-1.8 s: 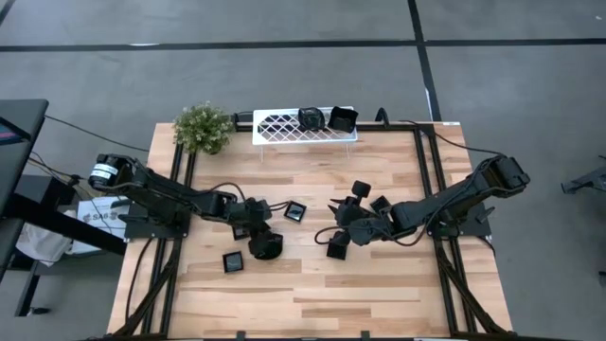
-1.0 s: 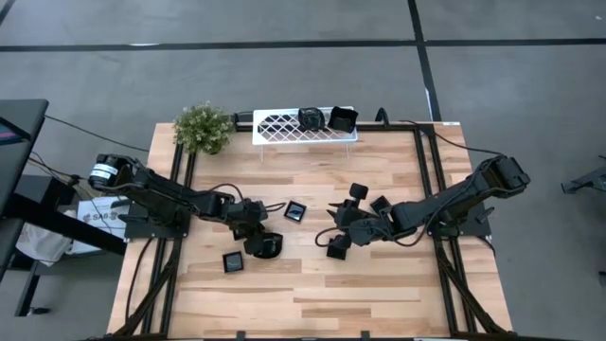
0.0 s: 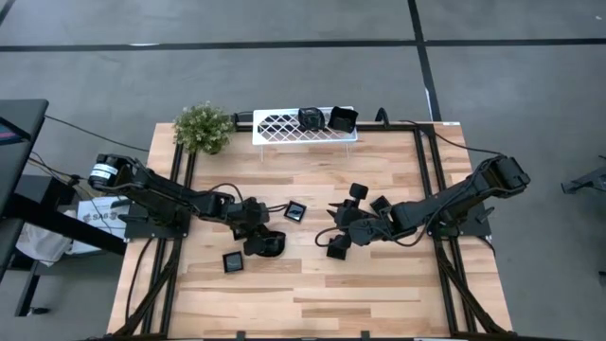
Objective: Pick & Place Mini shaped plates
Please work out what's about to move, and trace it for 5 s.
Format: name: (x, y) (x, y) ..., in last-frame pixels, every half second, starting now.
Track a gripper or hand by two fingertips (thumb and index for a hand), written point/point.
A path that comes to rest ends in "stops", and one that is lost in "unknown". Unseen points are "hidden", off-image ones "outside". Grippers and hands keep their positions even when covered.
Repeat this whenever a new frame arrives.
black wavy-rimmed mini bowl: (271, 243) (276, 234) (281, 224) (282, 206) (279, 198) (279, 197) (278, 197) (278, 197) (279, 196) (282, 191) (285, 190)
robot's left gripper: (268, 232)/(268, 232) (271, 229)/(271, 230) (276, 212)/(276, 212) (273, 194)/(273, 194) (270, 190)/(270, 190) (270, 190)/(270, 190) (269, 190)/(269, 190) (269, 190)/(270, 190) (270, 190)/(270, 190) (271, 185)/(271, 185) (274, 189)/(274, 189)
robot's right gripper: (327, 209)/(329, 204) (327, 209)/(329, 204) (326, 207)/(328, 202) (318, 198)/(320, 193) (294, 198)/(296, 193) (290, 194)/(292, 189) (291, 196)/(294, 191) (287, 198)/(292, 185) (287, 192)/(292, 182) (289, 188)/(291, 184) (289, 185)/(290, 184)

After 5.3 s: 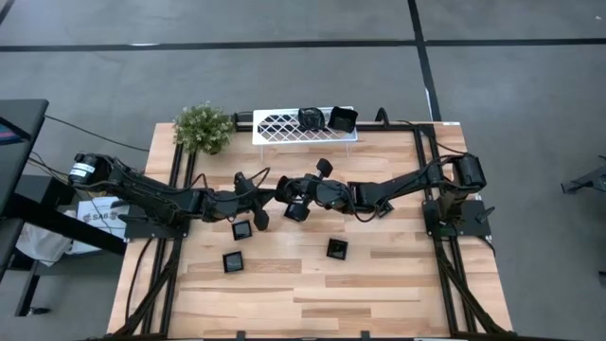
black wavy-rimmed mini bowl: (288, 189) (294, 176) (313, 136) (308, 121) (308, 116) (311, 117) (311, 117) (312, 117) (312, 117) hidden hidden
robot's right gripper: (290, 182)/(290, 182) (299, 171)/(299, 171) (325, 124)/(325, 124) (311, 102)/(311, 102) (312, 106)/(312, 106) (316, 106)/(319, 104) (312, 110)/(315, 107) (298, 120)/(298, 120) (284, 103)/(284, 103) (296, 94)/(296, 94) (304, 94)/(304, 94)

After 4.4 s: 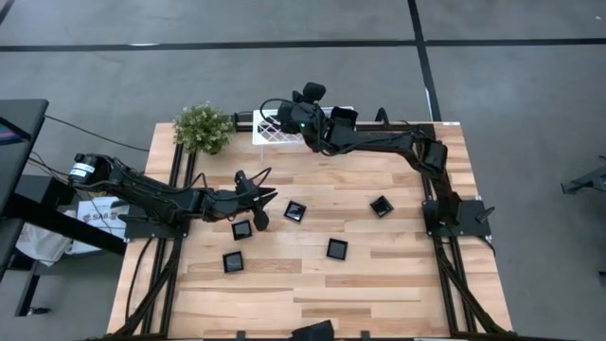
human hand: outside outside outside outside (372, 308)/(383, 302) (369, 307)/(378, 301) (367, 305)/(376, 297) (364, 303)/(370, 294) (361, 302)/(367, 293) (359, 303)/(364, 294) (346, 310)/(351, 301)
robot's right gripper: (295, 92)/(295, 92) (302, 94)/(302, 94) (309, 91)/(309, 91) (320, 76)/(320, 76) (354, 53)/(354, 53) (350, 61)/(350, 61) (350, 63)/(350, 63) (341, 66)/(341, 66) (336, 68)/(336, 68) (336, 70)/(336, 70) (322, 74)/(322, 74)

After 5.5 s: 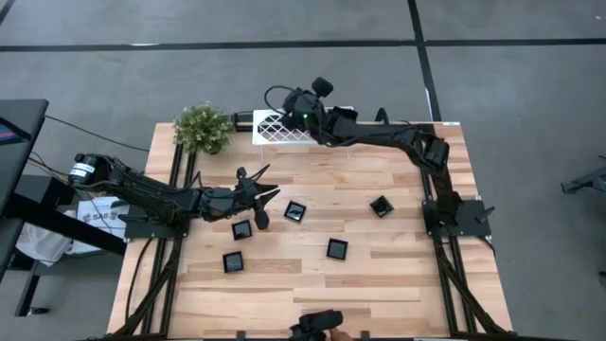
human hand: (327, 337)/(332, 329) outside outside outside (375, 307)/(384, 300) (369, 305)/(378, 299) (359, 305)/(367, 297) (354, 306)/(361, 296) outside outside outside
robot's left gripper: (278, 187)/(280, 190) (278, 187)/(280, 190) (278, 187)/(280, 191) (278, 187)/(280, 191) (278, 187)/(280, 191) (278, 187)/(280, 190) (279, 187)/(280, 191) (279, 187)/(280, 191) (278, 188)/(280, 191) (281, 204)/(282, 207) (283, 215)/(283, 219)
robot's right gripper: (300, 88)/(300, 88) (300, 97)/(300, 97) (308, 93)/(308, 93) (315, 89)/(315, 89) (339, 59)/(339, 59) (347, 60)/(347, 60) (341, 65)/(341, 65) (326, 71)/(326, 71) (315, 69)/(315, 69) (333, 119)/(333, 119) (352, 189)/(352, 189)

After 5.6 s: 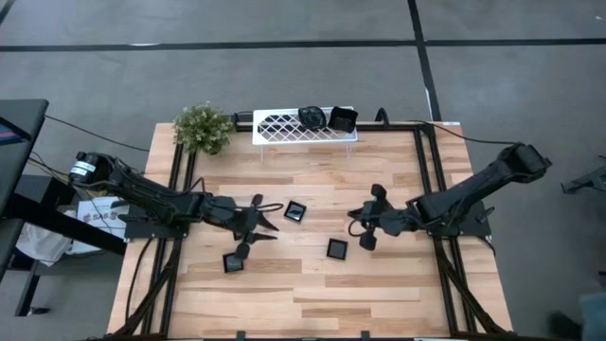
robot's left gripper: (279, 230)/(277, 237) (294, 221)/(293, 232) (295, 218)/(294, 226) (293, 215)/(291, 223) (293, 215)/(292, 222) (292, 218)/(292, 219) (292, 218)/(292, 218) (295, 224)/(295, 226) (293, 219)/(291, 226) (293, 217)/(291, 225) (294, 214)/(293, 220)

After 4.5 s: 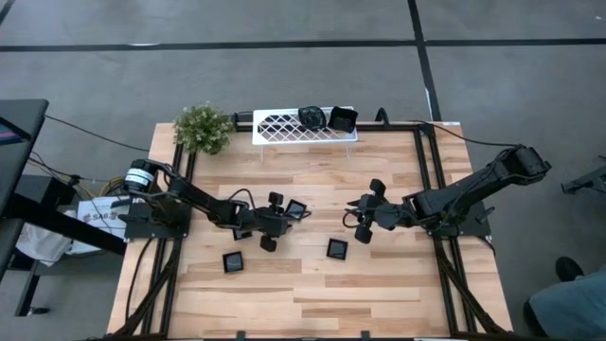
black square mini plate: (295, 210) (295, 210) (295, 210) (293, 202) (287, 182) (281, 161) (278, 137) (276, 124) stops
robot's left gripper: (293, 217)/(291, 225) (294, 214)/(293, 220) (293, 217)/(293, 220) (293, 218)/(293, 218) (295, 207)/(295, 207) (281, 166)/(281, 166) (271, 128)/(271, 128) (277, 134)/(277, 134) (276, 132)/(276, 133) stops

